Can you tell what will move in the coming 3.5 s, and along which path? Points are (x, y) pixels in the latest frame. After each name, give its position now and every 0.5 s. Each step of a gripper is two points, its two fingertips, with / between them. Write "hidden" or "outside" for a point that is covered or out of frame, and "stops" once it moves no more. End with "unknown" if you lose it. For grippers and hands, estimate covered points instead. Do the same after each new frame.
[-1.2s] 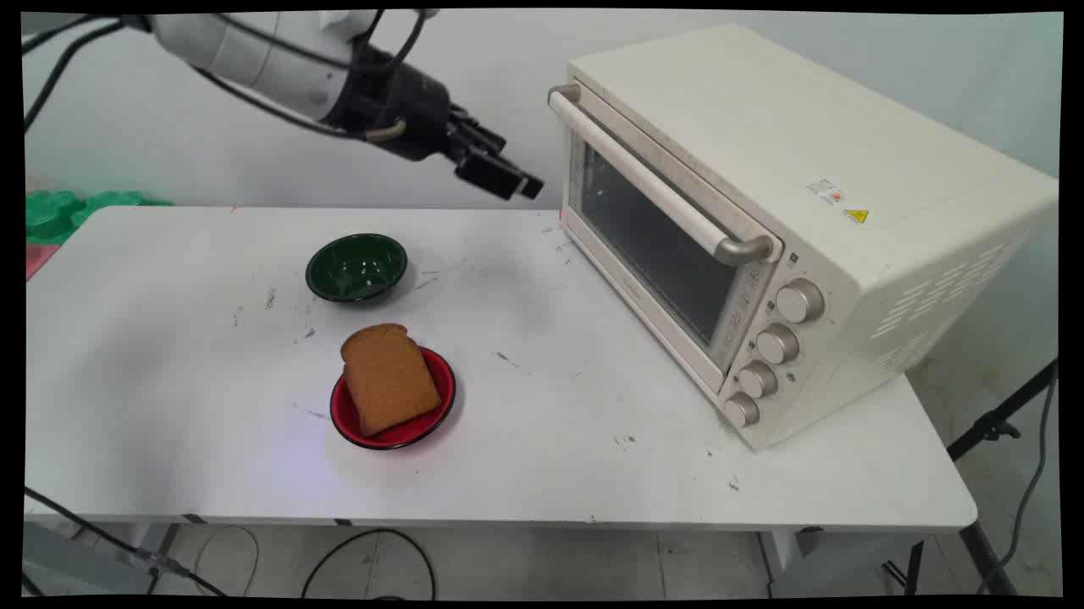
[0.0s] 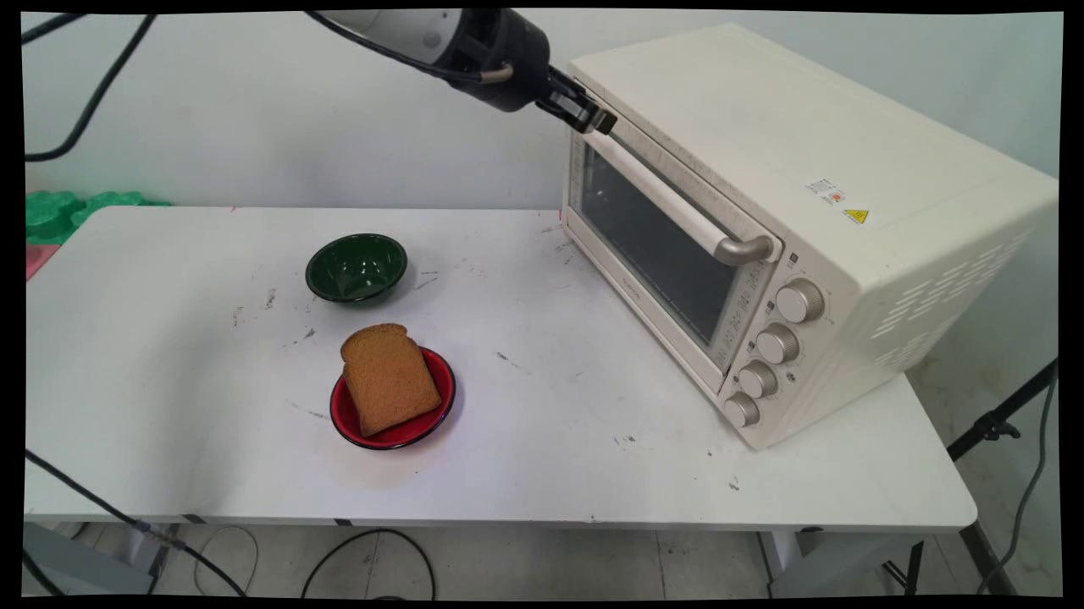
toaster oven glass door with handle: (654, 227) (654, 227) (653, 227) (650, 228) (641, 232) (626, 241) (608, 254) (594, 266)
black robot gripper: (608, 127)/(584, 100) (621, 132)/(602, 125) (632, 139)/(616, 149) (631, 151)/(615, 163) (617, 169)/(600, 181) (590, 193)/(571, 205) (563, 217)/(538, 231) (542, 236)/(508, 254)

